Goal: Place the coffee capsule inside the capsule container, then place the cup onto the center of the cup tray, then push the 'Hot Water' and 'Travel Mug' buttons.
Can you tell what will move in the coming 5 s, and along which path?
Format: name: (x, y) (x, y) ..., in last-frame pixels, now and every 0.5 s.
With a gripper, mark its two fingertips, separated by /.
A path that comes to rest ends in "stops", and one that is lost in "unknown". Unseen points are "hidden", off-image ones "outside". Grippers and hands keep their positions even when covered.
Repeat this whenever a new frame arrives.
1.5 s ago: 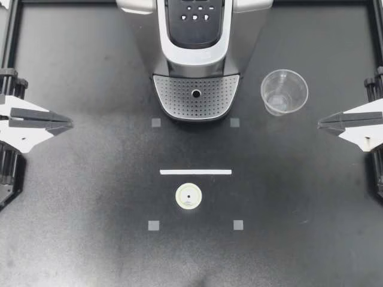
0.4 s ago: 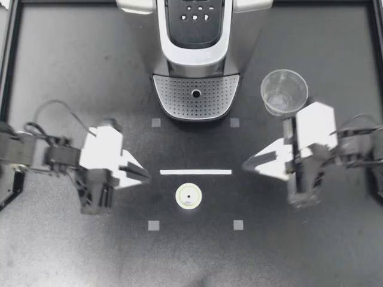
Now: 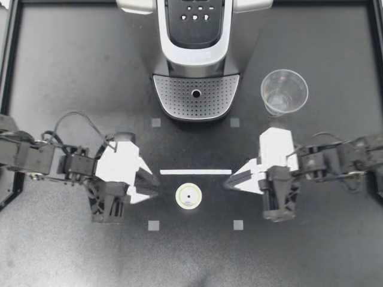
black and silver coffee machine lid: (195, 30) (195, 30) (195, 30) (195, 30) (195, 30) (195, 30) (195, 30) (195, 30) (195, 28) (195, 24) (195, 17)
robot's left gripper: (153, 181)/(152, 193) (167, 172)/(162, 212) (180, 174)/(175, 213) (184, 176)/(179, 214) (190, 177)/(184, 214) (189, 183)/(186, 208) (185, 180)/(182, 206) stops
robot's right gripper: (232, 181)/(232, 180) (219, 188)/(219, 188) (213, 192)/(213, 192) (209, 194)/(208, 193) (205, 195)/(205, 194) (206, 194)/(206, 193) (216, 128)/(216, 127) (214, 78)/(214, 77) (209, 58)/(209, 58) (223, 11)/(224, 10) outside

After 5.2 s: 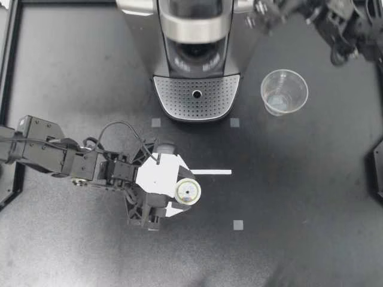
white coffee capsule: (187, 192) (188, 151) (188, 109) (189, 81) (193, 72) (196, 64) (197, 59) (197, 56) stops
robot's left gripper: (189, 179)/(185, 205) (195, 173)/(190, 202) (194, 108)/(187, 141) (192, 61)/(187, 95) (197, 48)/(193, 81) (198, 46)/(194, 78) (200, 38)/(194, 82) (197, 37)/(193, 85) (189, 58)/(187, 108) (164, 109)/(164, 156) (155, 129)/(152, 175)

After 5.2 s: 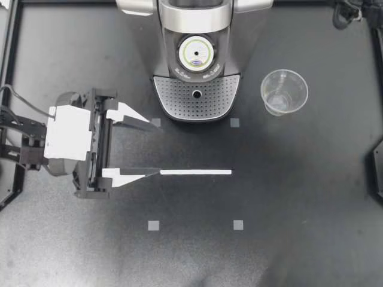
black and silver coffee machine lid: (196, 8) (196, 21) (196, 24) (196, 27) (196, 30) stops
robot's right gripper: outside outside outside (226, 4)/(227, 4) (237, 14)/(237, 13) (312, 55)/(312, 55) (323, 89)/(323, 89) (315, 93)/(328, 92) (305, 92)/(321, 91) (304, 93)/(315, 92) (309, 89)/(310, 89)

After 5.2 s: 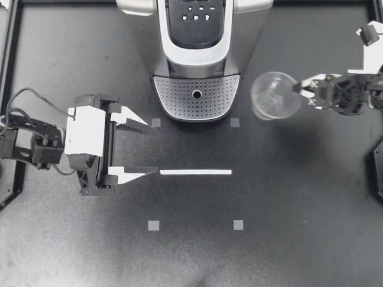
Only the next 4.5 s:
clear plastic cup: (276, 96) (235, 83) (214, 84) (207, 85) (202, 84) stops
robot's left gripper: (152, 131)/(150, 172) (152, 131)/(150, 172) (151, 131)/(149, 172) (150, 131)/(148, 173) (150, 131)/(148, 173) (149, 131)/(148, 173) (149, 131)/(147, 173) (145, 130)/(145, 169) (137, 131)/(135, 166) (134, 132)/(130, 169)
robot's right gripper: (299, 86)/(300, 86) (259, 72)/(260, 72) (235, 72)/(237, 72) (228, 75)/(229, 75) (224, 73)/(226, 72) (217, 72)/(230, 71) (236, 74)/(249, 71) (255, 117)/(261, 98) (265, 149)/(263, 123) (270, 147)/(267, 119)

